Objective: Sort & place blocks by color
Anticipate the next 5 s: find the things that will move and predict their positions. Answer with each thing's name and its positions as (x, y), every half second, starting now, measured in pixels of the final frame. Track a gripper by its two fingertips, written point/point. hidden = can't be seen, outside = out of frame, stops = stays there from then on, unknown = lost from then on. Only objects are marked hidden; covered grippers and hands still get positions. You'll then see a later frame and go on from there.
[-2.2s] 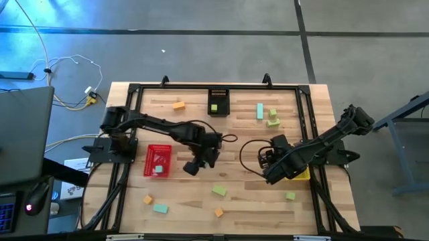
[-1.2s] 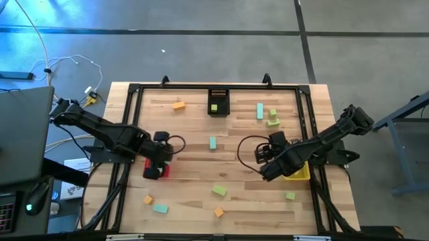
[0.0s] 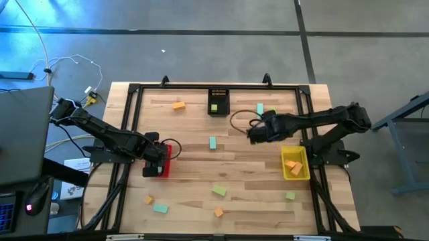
robot's left gripper: (159, 153)/(159, 162) (159, 156)/(159, 166) (162, 159)/(161, 169) (163, 160)/(163, 170) (163, 161)/(163, 171) (163, 161)/(163, 171) (163, 161)/(163, 171) (165, 159)/(164, 169) (167, 152)/(167, 162) (170, 145)/(170, 155) (171, 132)/(174, 142)
robot's right gripper: (267, 130)/(275, 128) (268, 123)/(275, 120) (271, 122)/(275, 117) (276, 129)/(276, 123) (273, 129)/(274, 123) (273, 128)/(274, 122) (273, 129)/(274, 125) (269, 124)/(269, 123) (240, 111)/(240, 111) (220, 104)/(220, 103) (215, 104)/(216, 103)

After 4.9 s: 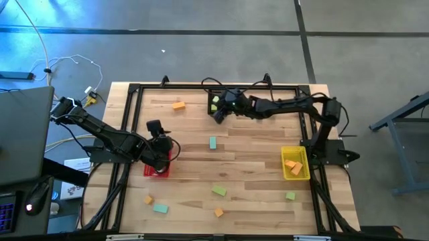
robot's left gripper: (171, 133)/(173, 143) (172, 124)/(175, 133) (171, 119)/(175, 128) (172, 120)/(175, 130) (172, 122)/(176, 132) stops
robot's right gripper: (215, 104)/(215, 103) (216, 105)/(217, 104) (216, 104)/(219, 101) (215, 97)/(219, 94) (232, 94)/(236, 92) (240, 108)/(244, 106) (250, 110)/(255, 108) (256, 107)/(263, 105) (256, 111)/(263, 110) stops

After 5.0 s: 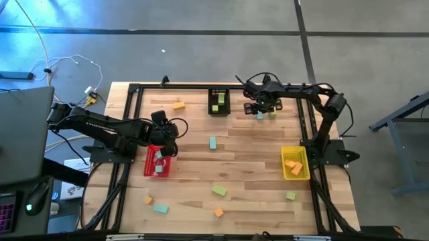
long teal block: (260, 111) (260, 112) (257, 114) hidden (221, 131) (212, 143) (205, 146) (202, 143) stops
robot's left gripper: (173, 126)/(175, 135) (173, 126)/(175, 135) (176, 126)/(178, 135) (185, 130)/(187, 141) (195, 137)/(196, 148) (200, 144)/(199, 155) (202, 146)/(201, 156) (206, 141)/(205, 152) (206, 140)/(205, 147) (205, 140)/(204, 145) (202, 142)/(202, 147)
robot's right gripper: (257, 113)/(264, 112) (257, 118)/(263, 117) (254, 118)/(258, 117) (239, 127)/(242, 125) (222, 137)/(224, 134) (213, 149)/(214, 146) (207, 154)/(208, 150) (204, 149)/(204, 145) stops

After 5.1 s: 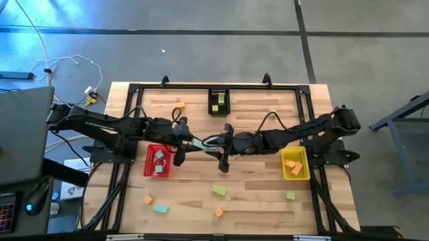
long teal block: (200, 145) (185, 145) hidden hidden hidden hidden hidden (159, 165) stops
robot's left gripper: (202, 142)/(202, 147) (188, 143)/(188, 147) (165, 150)/(166, 154) (153, 161)/(156, 165) (151, 163)/(153, 167) (151, 160)/(155, 167) (163, 144)/(165, 151) (176, 114)/(179, 123) (180, 87)/(184, 97) (177, 90)/(181, 99) (177, 94)/(179, 103)

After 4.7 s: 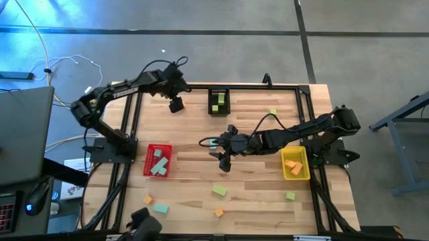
orange rectangular block: hidden hidden (179, 106) (181, 108) (187, 116) (193, 124) hidden hidden hidden (214, 143) hidden
robot's left gripper: (177, 92)/(180, 101) (177, 98)/(178, 107) (174, 102)/(176, 110) (177, 106)/(179, 112) (179, 113)/(179, 116) (190, 122)/(189, 125) (199, 136)/(198, 140) (205, 143)/(204, 147) (211, 145)/(210, 150) (212, 144)/(211, 151) (207, 138)/(206, 147)
robot's right gripper: (210, 154)/(212, 143) (210, 154)/(212, 143) (210, 154)/(212, 143) (210, 154)/(213, 143) (210, 153)/(213, 144) (210, 154)/(213, 144) (211, 151)/(213, 140) (211, 152)/(213, 141) (212, 152)/(213, 142) (213, 150)/(214, 146) (223, 152)/(225, 148)

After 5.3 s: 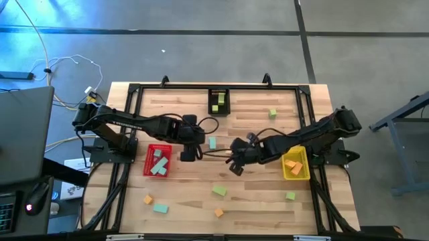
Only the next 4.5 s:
robot's left gripper: (199, 135)/(199, 144) (197, 134)/(197, 143) (197, 134)/(197, 143) (197, 134)/(197, 143) (197, 134)/(197, 143) (197, 134)/(197, 143) (197, 134)/(197, 143) (192, 143)/(190, 152) (190, 149)/(188, 158) (182, 159)/(178, 168)
robot's right gripper: (232, 155)/(234, 151) (253, 154)/(256, 151) (269, 149)/(273, 146) (280, 155)/(285, 153) (287, 161)/(292, 160) (288, 163)/(293, 163) (285, 164)/(296, 162) (278, 156)/(289, 154) (272, 150)/(283, 147) (259, 139)/(269, 134)

